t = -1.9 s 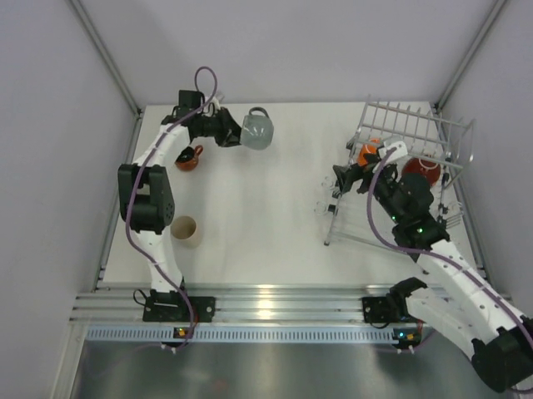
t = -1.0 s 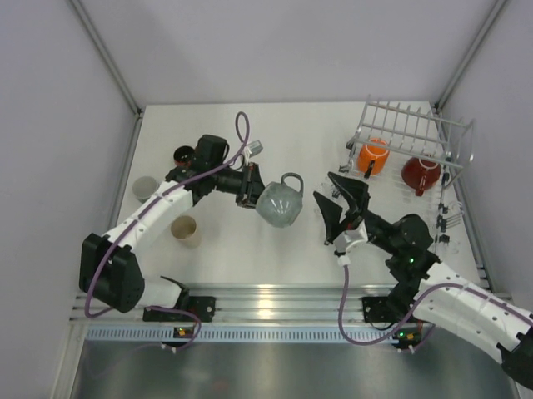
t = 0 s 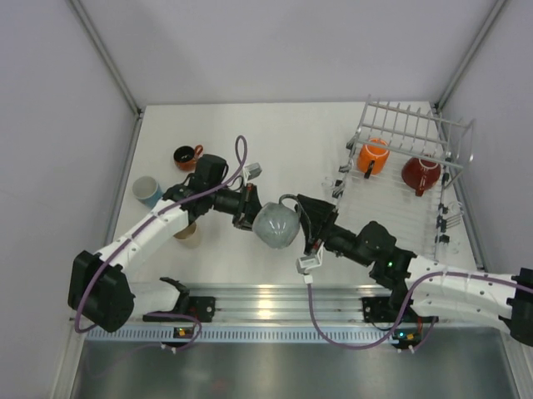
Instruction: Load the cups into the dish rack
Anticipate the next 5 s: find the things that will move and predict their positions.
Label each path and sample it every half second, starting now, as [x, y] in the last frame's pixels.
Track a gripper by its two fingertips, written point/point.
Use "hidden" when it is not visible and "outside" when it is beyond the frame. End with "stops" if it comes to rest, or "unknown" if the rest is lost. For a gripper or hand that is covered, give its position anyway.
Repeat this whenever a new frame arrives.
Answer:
grey-green mug: [277, 224] [277, 232] [278, 235] [282, 230] [287, 220] [287, 219] [289, 221] [295, 220] [318, 172] [360, 181] hidden
robot's left gripper: [275, 231]/[276, 230] [276, 239]/[277, 238] [277, 238]/[281, 232] [277, 233]/[289, 219] [278, 221]/[293, 204] [276, 223]/[291, 202] [276, 220]/[286, 203] [251, 191]/[260, 170] [232, 181]/[247, 164] [223, 184]/[241, 169] [221, 186]/[239, 171]
robot's right gripper: [294, 206]/[296, 197] [290, 208]/[291, 206] [293, 211]/[294, 209] [298, 212]/[299, 209] [305, 207]/[306, 205] [304, 206]/[305, 203] [306, 207]/[308, 204] [311, 212]/[313, 209] [325, 186]/[329, 183] [357, 200]/[362, 200] [370, 203]/[375, 204]

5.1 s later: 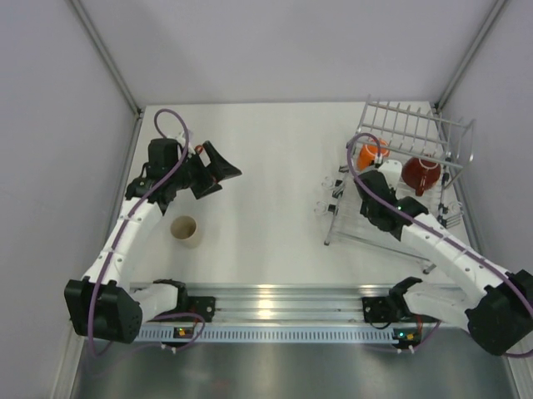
robot's left gripper: [221, 186]/[239, 172] [221, 186]/[239, 172] [221, 186]/[239, 172] [220, 185]/[238, 172] [210, 184]/[230, 170] [181, 162]/[207, 149] [145, 186]/[165, 164] [135, 214]/[145, 186] [146, 222]/[153, 203] [141, 213]/[148, 191] [139, 216]/[146, 193]
robot's right gripper: [371, 204]/[375, 205] [363, 205]/[367, 206] [361, 201]/[365, 202] [359, 195]/[369, 197] [367, 194]/[378, 195] [350, 190]/[364, 191] [342, 193]/[356, 192] stops

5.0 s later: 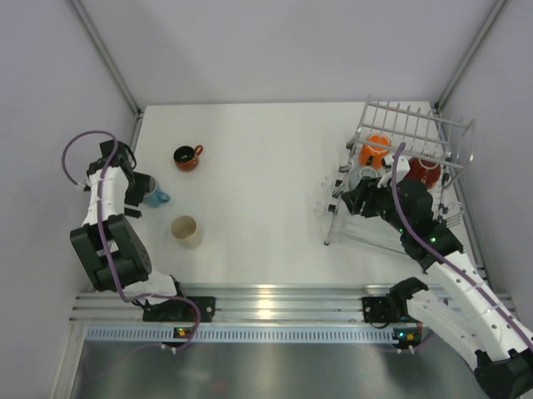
blue mug with yellow flower: [151, 193] [152, 189] [154, 181] [185, 150] [240, 147] [269, 157] [272, 162] [274, 163] [289, 166] [334, 167] [385, 184]
robot's left gripper: [139, 216]/[146, 193] [140, 213]/[145, 198] [148, 204]/[148, 203] [170, 146]/[170, 145] [250, 145]/[250, 145] [270, 156]/[269, 155] [272, 162]/[271, 162] [274, 162]/[274, 162] [277, 169]/[273, 164] [266, 168]/[274, 159] [241, 171]/[252, 158]
robot's right gripper: [343, 194]/[358, 192] [343, 194]/[358, 193] [343, 193]/[359, 191] [326, 192]/[339, 189] [301, 192]/[308, 187] [270, 202]/[275, 194] [264, 185]/[269, 180] [264, 185]/[265, 184] [278, 186]/[280, 185] [321, 185]/[323, 185] [375, 201]/[379, 202]

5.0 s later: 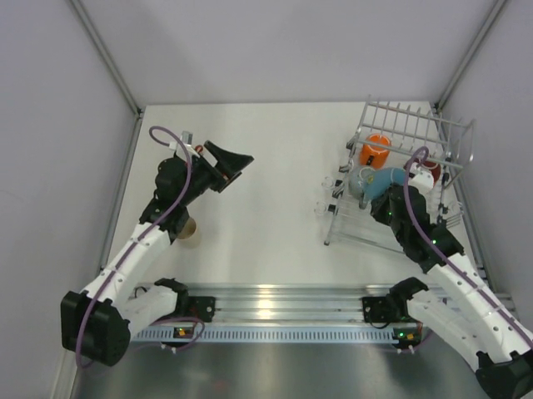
blue mug with yellow flower: [386, 185] [414, 191] [414, 195] hidden [414, 199] stops
robot's left gripper: [241, 171]/[252, 158] [239, 175]/[251, 162] [235, 176]/[250, 163] [235, 178]/[250, 164] [234, 178]/[249, 164] [234, 178]/[249, 165] [216, 168]/[238, 157] [174, 163]/[192, 143] [181, 174]/[187, 151] [181, 174]/[184, 153] [187, 178]/[190, 162]
robot's right gripper: [375, 201]/[379, 202] [402, 208]/[406, 211] [404, 210]/[407, 212] [402, 213]/[405, 216] [402, 208]/[405, 214] [400, 202]/[406, 214] [403, 196]/[410, 207] [410, 193]/[419, 202] [417, 186]/[426, 195] stops

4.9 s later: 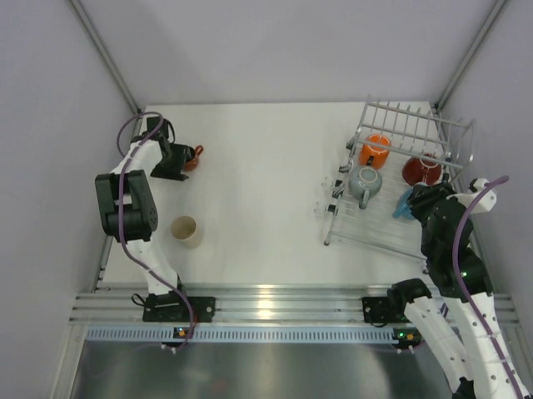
small red-orange cup with black interior: [187, 158] [188, 159] [190, 143] [234, 148] [248, 158] [248, 163] [247, 167] [252, 169] [292, 171] [340, 186] hidden
robot's left gripper: [187, 178]/[189, 160] [186, 173]/[186, 169] [185, 158]/[185, 157] [228, 143]/[228, 143] [245, 153]/[246, 153] [244, 156]/[245, 156] [246, 160]/[246, 160] [243, 159]/[248, 161] [241, 159]/[253, 163] [242, 159]/[254, 162] [237, 160]/[251, 164]
robot's right gripper: [418, 185]/[427, 193] [416, 184]/[424, 192] [365, 183]/[376, 185] [324, 188]/[329, 189] [279, 191]/[283, 191] [254, 188]/[257, 189] [241, 190]/[243, 191] [244, 192]/[244, 192] [279, 189]/[280, 189] [343, 211]/[347, 212] [365, 213]/[367, 216]

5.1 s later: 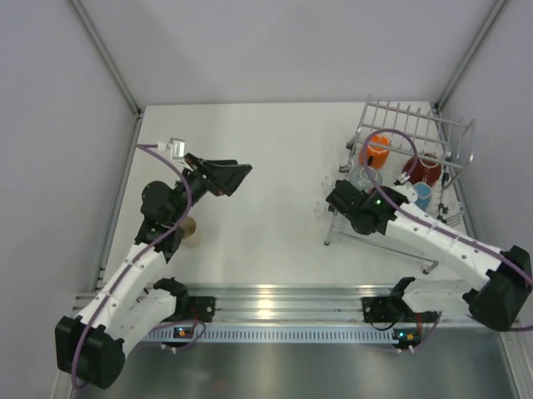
robot's left gripper: [237, 160]/[250, 165] [233, 164]/[248, 168] [232, 164]/[247, 167] [232, 164]/[247, 168] [232, 164]/[247, 168] [231, 165]/[247, 167] [206, 168]/[228, 160] [194, 195]/[220, 190] [185, 203]/[211, 200] [188, 210]/[210, 207] [188, 211]/[203, 207]
robot's right gripper: [363, 212]/[365, 215] [358, 222]/[360, 225] [352, 227]/[354, 230] [350, 226]/[352, 229] [346, 221]/[349, 226] [344, 214]/[350, 226] [354, 217]/[359, 230] [340, 205]/[346, 211] [312, 190]/[320, 189] [309, 196]/[317, 194] [313, 196]/[322, 195]

